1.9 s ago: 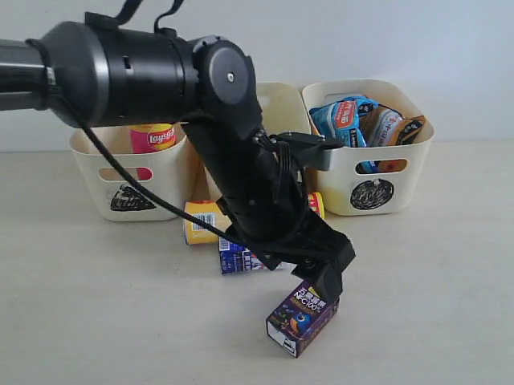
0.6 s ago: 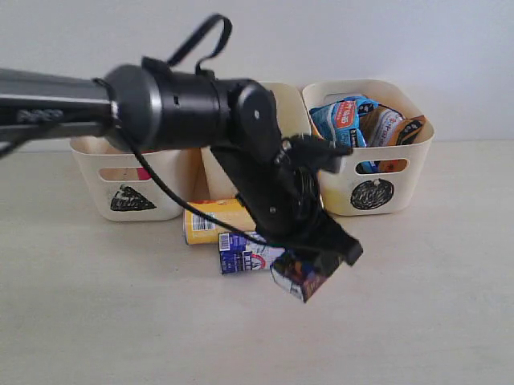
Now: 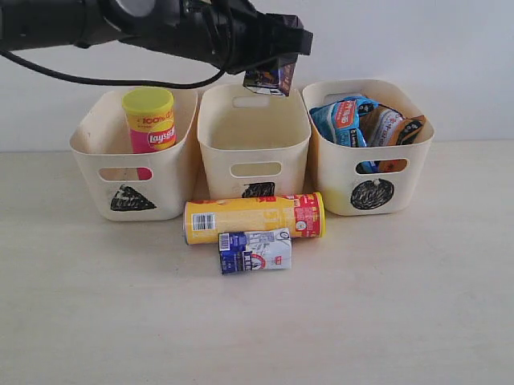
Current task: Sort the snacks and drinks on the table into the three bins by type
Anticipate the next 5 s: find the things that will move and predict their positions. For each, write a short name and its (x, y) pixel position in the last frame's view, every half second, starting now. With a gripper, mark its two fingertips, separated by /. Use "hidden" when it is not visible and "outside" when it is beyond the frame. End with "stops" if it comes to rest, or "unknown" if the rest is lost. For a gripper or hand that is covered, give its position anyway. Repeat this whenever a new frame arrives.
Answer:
purple juice carton: (273, 58) (262, 90) (240, 152) (234, 167) stops
blue and white milk carton: (255, 251) (255, 251) (255, 251) (255, 251) (255, 251) (255, 251) (255, 251) (254, 251) (252, 253) (249, 254) (255, 198)
yellow chip can: (254, 218) (254, 218) (254, 218) (254, 218) (254, 218) (254, 218) (254, 218) (254, 219) (254, 225) (255, 231) (255, 233)
robot's left gripper: (263, 52)/(295, 54) (254, 87)/(281, 88) (248, 102)/(293, 105) (261, 70)/(274, 71) (246, 152)/(248, 153) (243, 257)/(243, 259) (252, 233)/(247, 284) (262, 233)/(260, 284) (261, 257)/(260, 287) (257, 259)/(255, 289) (255, 235)/(257, 265)

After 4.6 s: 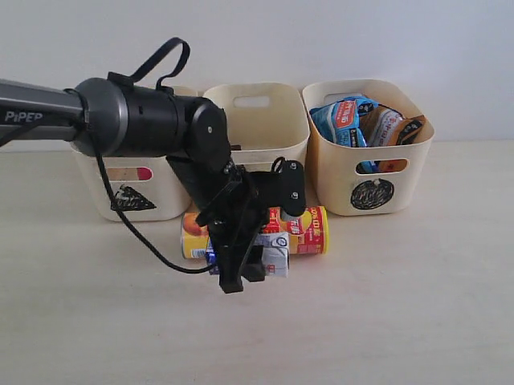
blue and white milk carton: (248, 254) (256, 183) (264, 113) (272, 42) (263, 90) (260, 167) (257, 179) stops
robot's left gripper: (259, 250)/(258, 280) (254, 227)/(259, 256) (255, 145)/(276, 168) (266, 31)/(300, 35) (251, 81)/(280, 81) (244, 79)/(293, 77) (261, 60)/(268, 60) (253, 62)/(256, 63) (239, 97)/(242, 98) (235, 155)/(236, 157) (238, 210)/(235, 227)

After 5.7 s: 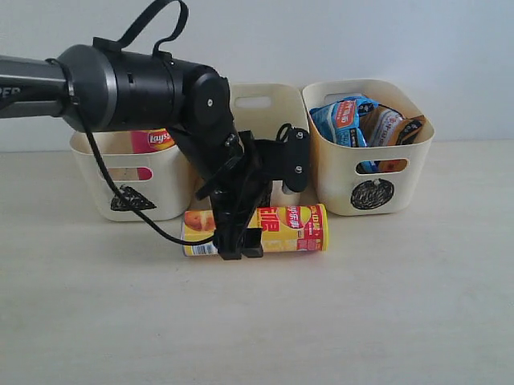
yellow chip can: (255, 230) (255, 230) (254, 237) (243, 239) (255, 196) (240, 148) (120, 78) (51, 20) (85, 30) (106, 52) (118, 87)
robot's left gripper: (261, 198)/(256, 253) (268, 205)/(262, 258) (270, 220)/(265, 263) (256, 221)/(256, 264) (272, 183)/(283, 227) (255, 129)/(277, 172) (150, 57)/(194, 86) outside/(63, 5) (65, 10)/(111, 16) (87, 51)/(129, 54) (83, 44)/(132, 46)

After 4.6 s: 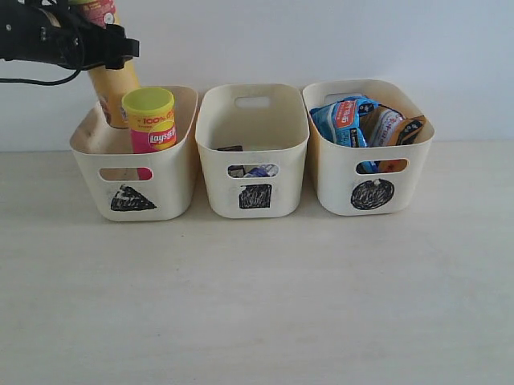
yellow chip can: (108, 56) (120, 94) (133, 132) stops
robot's left gripper: (87, 49)/(130, 52) (82, 35)/(127, 38) outside outside outside outside outside outside outside outside outside

